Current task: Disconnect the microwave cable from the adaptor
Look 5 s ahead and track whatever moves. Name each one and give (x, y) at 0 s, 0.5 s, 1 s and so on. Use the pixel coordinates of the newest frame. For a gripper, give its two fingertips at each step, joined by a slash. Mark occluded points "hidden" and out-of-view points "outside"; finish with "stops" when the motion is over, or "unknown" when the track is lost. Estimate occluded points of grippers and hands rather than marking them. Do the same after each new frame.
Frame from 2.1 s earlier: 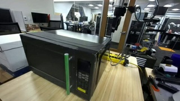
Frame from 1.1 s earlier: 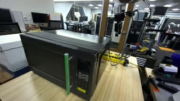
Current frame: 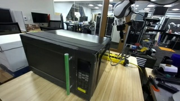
gripper: (123, 40)/(123, 42) (123, 43)/(124, 44) (121, 44)/(122, 46) (119, 48)/(118, 52) (120, 48)/(119, 52) (124, 48)/(123, 52) (124, 49)/(124, 52) (121, 51)/(121, 55) (123, 51)/(123, 54) (124, 51)/(124, 55) (125, 51)/(124, 55)

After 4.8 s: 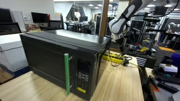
black microwave cable plug: (123, 56) (123, 56) (122, 55) (122, 55) (122, 54) (124, 47) (124, 43) (122, 42) (118, 45) (114, 50) (112, 54)
gripper: (125, 51)/(124, 55) (124, 51)/(124, 55) (123, 52)/(124, 55) (123, 54)/(123, 55) (123, 54)/(123, 55) (124, 49)/(124, 49) (125, 43)/(125, 44) (122, 43)/(122, 43) (118, 44)/(118, 45) (114, 50)/(114, 51) (112, 52)/(113, 53)

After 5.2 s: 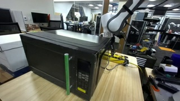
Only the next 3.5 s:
black microwave cable plug: (112, 54) (115, 58) (116, 61) (117, 63) (118, 65) stops
gripper: (112, 53)/(113, 55) (114, 58)/(115, 59) (117, 59)/(118, 60) (118, 56)/(119, 60) (114, 46)/(113, 50) (114, 36)/(110, 39) (117, 31)/(115, 33) (117, 26)/(116, 27)

